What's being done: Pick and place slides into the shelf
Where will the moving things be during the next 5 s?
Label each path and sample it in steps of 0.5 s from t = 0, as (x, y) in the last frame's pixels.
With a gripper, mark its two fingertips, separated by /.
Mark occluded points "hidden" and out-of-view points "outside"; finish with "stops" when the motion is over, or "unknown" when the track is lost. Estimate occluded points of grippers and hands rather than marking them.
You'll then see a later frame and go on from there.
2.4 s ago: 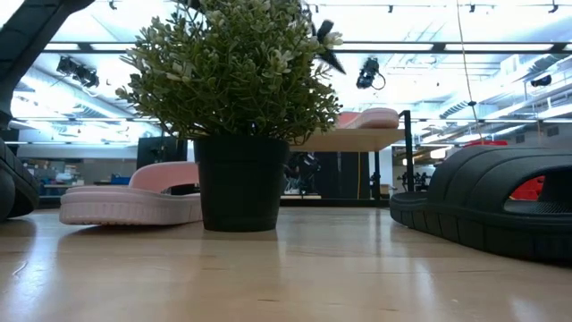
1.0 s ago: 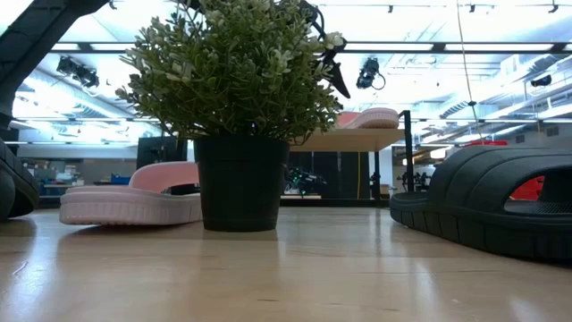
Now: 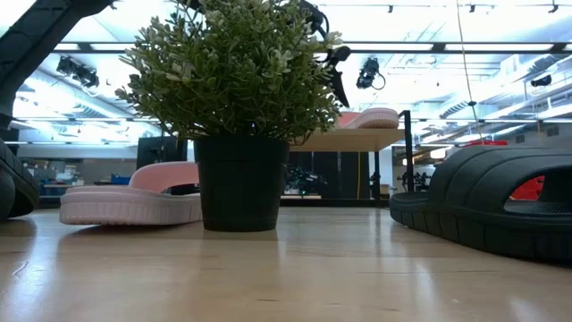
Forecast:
left gripper: (349, 108)/(309, 110) (348, 112)/(309, 113) (348, 111)/(309, 112) (326, 91)/(287, 93) (259, 62)/(227, 67) (202, 66)/(178, 72) (176, 96)/(159, 98) (150, 127)/(139, 125) (137, 144)/(131, 140) (143, 142)/(139, 138) (150, 140)/(147, 135)

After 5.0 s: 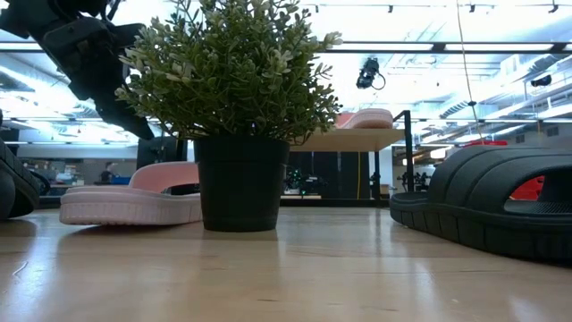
pink slide sandal: (139, 197) (139, 197) (139, 197) (134, 191) (127, 184) (116, 136) (104, 78) (192, 21) (282, 23) (301, 41) (296, 63)
left gripper: (150, 140)/(147, 135) (164, 156)/(167, 151) (164, 179)/(172, 170) (163, 180)/(169, 172) (163, 175)/(167, 169) (156, 132)/(160, 128) (147, 79)/(152, 76) outside outside outside (288, 50)/(283, 50)

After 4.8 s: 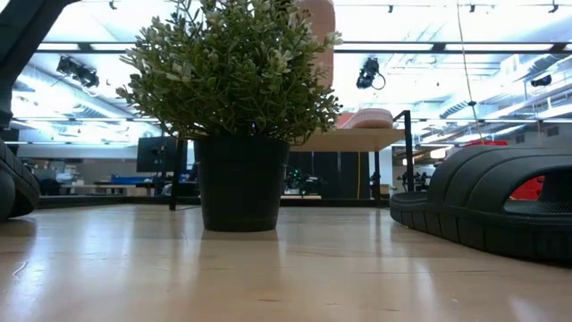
pink slide sandal: (302, 54) (286, 76) (289, 89) (295, 96) (300, 102) (306, 109) (308, 110) (308, 110) (307, 115) stops
left gripper: (290, 38)/(286, 38) (284, 70)/(279, 70) (291, 86)/(286, 86) (298, 93)/(292, 93) (302, 100)/(297, 100) (307, 107)/(302, 107) (309, 108)/(304, 108) (310, 108)/(302, 108) (317, 110)/(293, 110) (323, 111)/(286, 111) (325, 110)/(286, 110)

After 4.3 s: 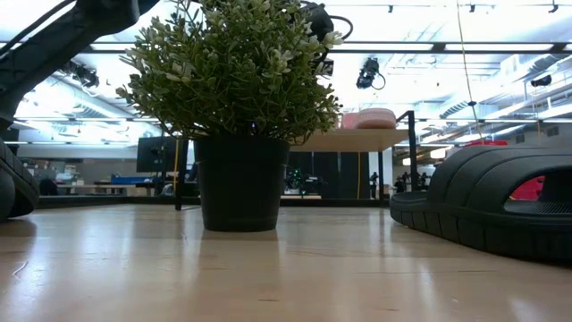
left gripper: (322, 112)/(286, 112) (324, 110)/(286, 111) (326, 109)/(286, 110) (327, 107)/(286, 108) (327, 101)/(286, 102) (327, 78)/(287, 82) (327, 32)/(291, 42) (333, 15)/(320, 20) (317, 13)/(304, 11) outside outside

